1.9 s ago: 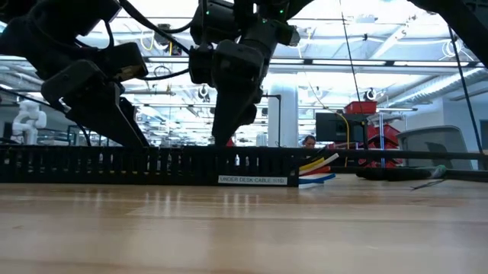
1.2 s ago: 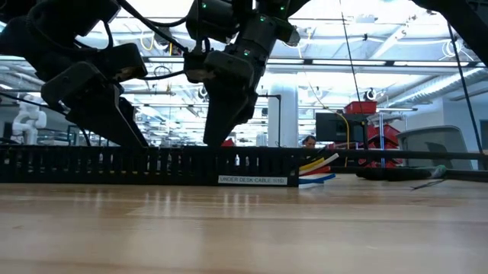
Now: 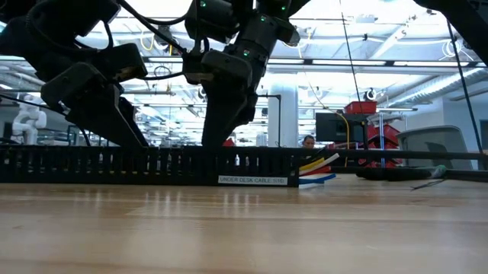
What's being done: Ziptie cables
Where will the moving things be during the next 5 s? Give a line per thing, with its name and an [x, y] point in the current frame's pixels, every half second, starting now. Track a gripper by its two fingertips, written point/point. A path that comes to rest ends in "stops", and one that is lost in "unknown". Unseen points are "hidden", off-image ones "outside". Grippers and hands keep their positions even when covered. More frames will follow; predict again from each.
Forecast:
long black raceway cover: [335, 153] [335, 153] [335, 153] [335, 153] [335, 153] [335, 153] [331, 152] [311, 149] stops
bundle of coloured cables: [315, 170] [315, 170] [315, 170] [315, 170] [315, 170] [313, 170] [311, 170] [304, 166] stops
robot's left gripper: [150, 151]/[142, 149] [150, 150]/[143, 149] [149, 151]/[142, 151] [148, 152]/[141, 152] [151, 150]/[145, 150] [177, 143]/[178, 135] [177, 158]/[179, 157] [164, 157]/[160, 156] [172, 155]/[170, 156] [180, 158]/[181, 161] [180, 161]/[180, 164]
robot's right gripper: [206, 145]/[214, 152] [207, 150]/[215, 156] [207, 152]/[215, 159] [208, 152]/[215, 158] [208, 152]/[214, 158] [208, 152]/[214, 158] [209, 152]/[214, 157] [199, 148]/[204, 153] stops

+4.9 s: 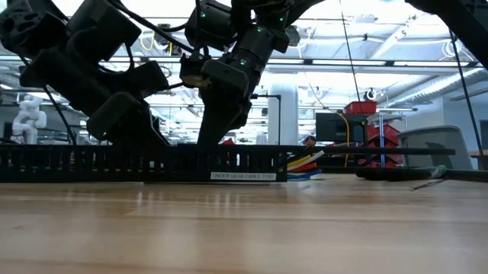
black slotted cable raceway with white label: [143, 164] [140, 160] [140, 158] [142, 157] [143, 154] [143, 154] [149, 163] stops
long black raceway cover: [310, 149] [308, 152] [302, 152] [296, 149] [301, 153] [303, 154] [306, 153] [307, 152] [304, 152] stops
bundle of coloured cables: [303, 167] [299, 170] [300, 169] [303, 166] [307, 170] [307, 171] [316, 171] [317, 170] [315, 170] stops
robot's left gripper: [180, 161]/[180, 164] [181, 155]/[177, 158] [179, 157]/[175, 160] [188, 151]/[187, 154] [190, 149]/[185, 154] [190, 151]/[185, 155] [199, 165]/[196, 170] [199, 166]/[194, 172] [193, 173]/[184, 183] [181, 147]/[169, 153] [169, 152]/[157, 153]
robot's right gripper: [200, 148]/[205, 153] [202, 149]/[207, 154] [201, 147]/[205, 153] [191, 142]/[196, 149] [191, 142]/[196, 149] [191, 142]/[196, 149] [198, 153]/[202, 158] [197, 153]/[201, 158] stops

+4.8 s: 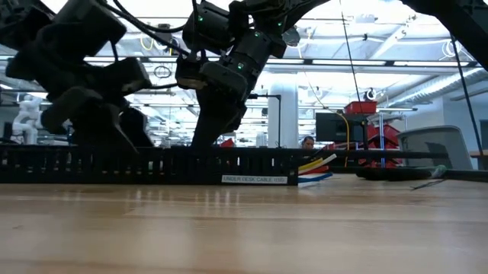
robot's left gripper: [161, 161]/[146, 165] [171, 150]/[160, 149] [174, 147]/[165, 146] [176, 154]/[171, 154] [171, 159]/[165, 161] [157, 172]/[148, 176] [166, 163]/[160, 165] [160, 167]/[152, 172] [162, 166]/[153, 172] [161, 166]/[156, 170] [169, 176]/[166, 180]

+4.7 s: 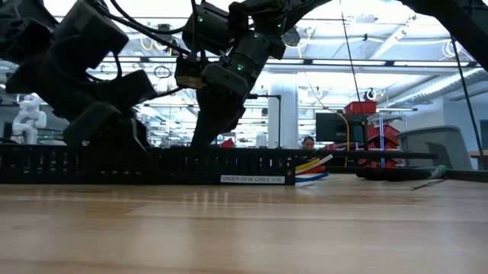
long black raceway cover: [295, 152] [293, 152] [291, 152] [286, 152] [284, 149] [283, 147] [282, 147] [282, 149] stops
robot's left gripper: [166, 171]/[163, 175] [169, 175]/[165, 180] [169, 175]/[166, 179] [170, 174]/[166, 179] [179, 167]/[177, 171] [179, 167]/[177, 171] [179, 168]/[175, 173] [180, 168]/[176, 173] [175, 167]/[167, 172] [147, 152]/[137, 150] [149, 152]/[145, 156]
robot's right gripper: [193, 153]/[195, 157] [192, 153]/[195, 157] [192, 153]/[195, 157] [184, 151]/[188, 155] [177, 146]/[181, 150] stops

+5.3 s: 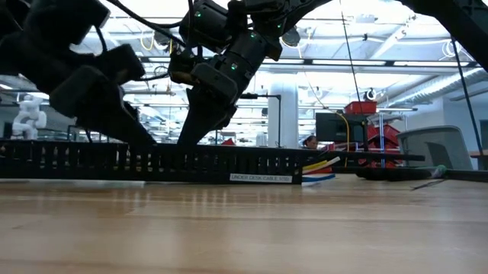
robot's left gripper: [159, 150]/[154, 146] [151, 167]/[144, 172] [155, 162]/[149, 166] [155, 163]/[150, 166] [159, 158]/[155, 161] [157, 161]/[151, 164] [158, 160]/[152, 165] [158, 159]/[153, 162] [160, 165]/[156, 169] [160, 157]/[156, 159] [157, 161]/[153, 163]

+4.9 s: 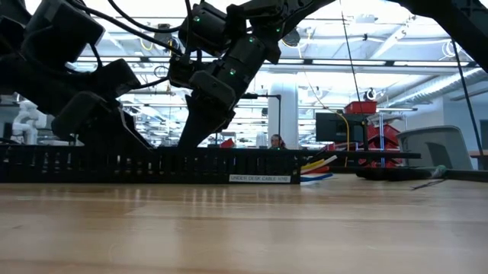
long black raceway cover: [279, 152] [273, 152] [267, 152] [268, 152] [266, 148] [272, 151] stops
robot's left gripper: [158, 160]/[154, 161] [157, 161]/[153, 163] [157, 160]/[153, 164] [158, 159]/[153, 163] [158, 166]/[146, 171] [170, 133]/[159, 131] [142, 142]/[122, 138] [153, 159]/[138, 160] [151, 162]/[137, 165] [156, 159]/[147, 165] [153, 152]/[143, 156]
robot's right gripper: [180, 154]/[184, 156] [171, 150]/[177, 153] [166, 148]/[172, 150] [167, 148]/[173, 150] [166, 143]/[172, 146] [178, 158]/[182, 159] [182, 162]/[186, 162] stops

